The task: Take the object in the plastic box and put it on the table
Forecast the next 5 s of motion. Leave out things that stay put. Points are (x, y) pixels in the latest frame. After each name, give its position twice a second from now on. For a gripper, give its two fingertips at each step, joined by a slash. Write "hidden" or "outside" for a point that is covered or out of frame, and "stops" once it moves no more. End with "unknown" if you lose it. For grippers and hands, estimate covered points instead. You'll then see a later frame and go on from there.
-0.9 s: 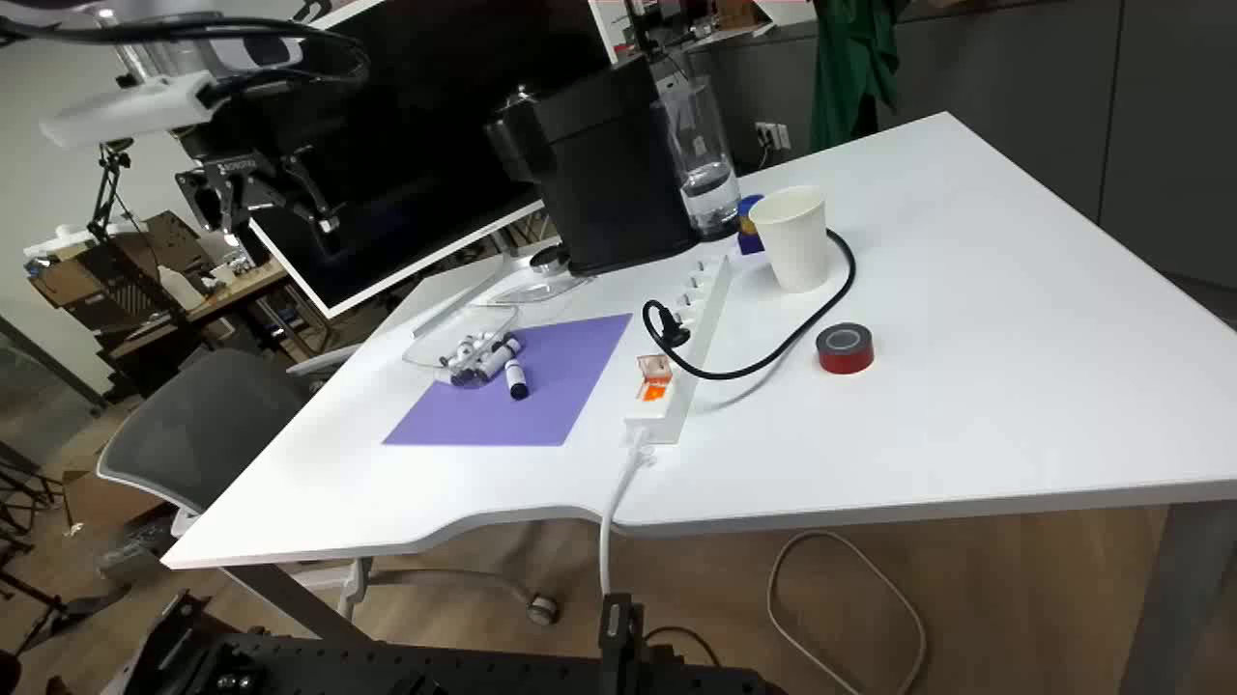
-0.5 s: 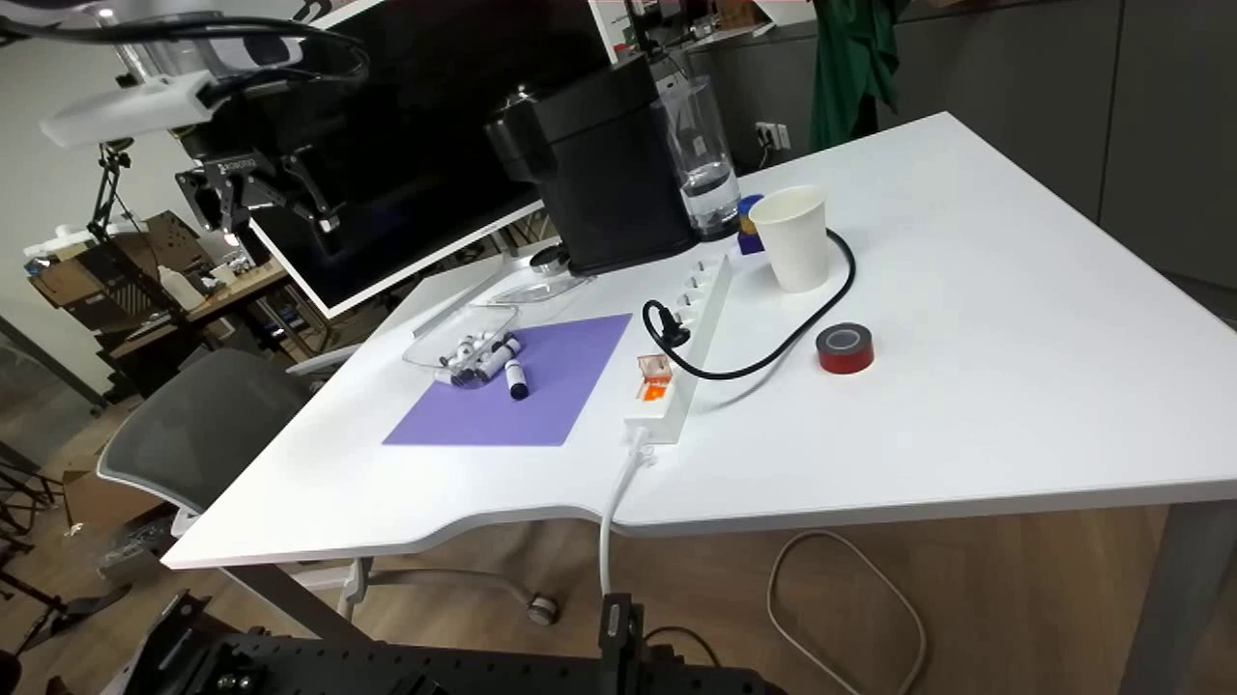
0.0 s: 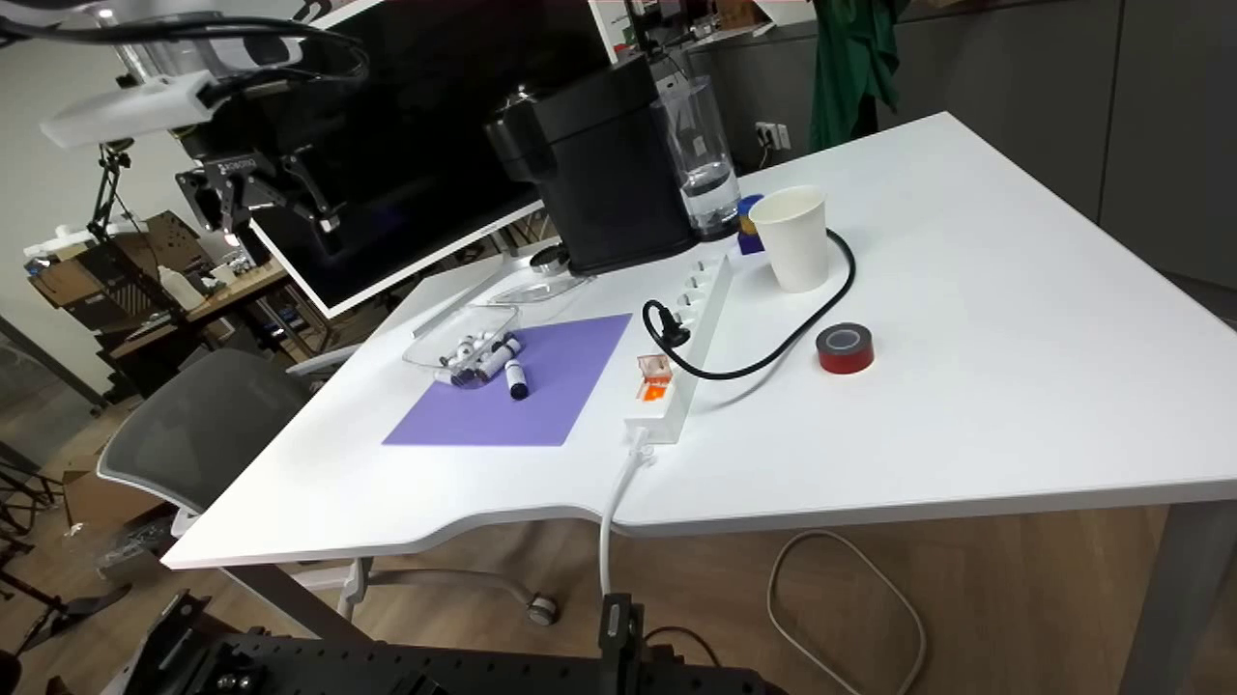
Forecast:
small white bottle with dark cap: (466, 351) (466, 351) (466, 351) (466, 351) (466, 351) (464, 351) (457, 348) (462, 296) (503, 271) (530, 307) (546, 333)
gripper: (336, 251)/(268, 262) (401, 243)/(341, 270) (456, 269)/(403, 302) (476, 302)/(427, 330) (485, 323)/(438, 348) (476, 342)/(451, 355) (466, 333)/(452, 340) (453, 265)/(439, 272) (514, 243)/(499, 249) (547, 284)/(532, 288) (560, 315)/(538, 320)

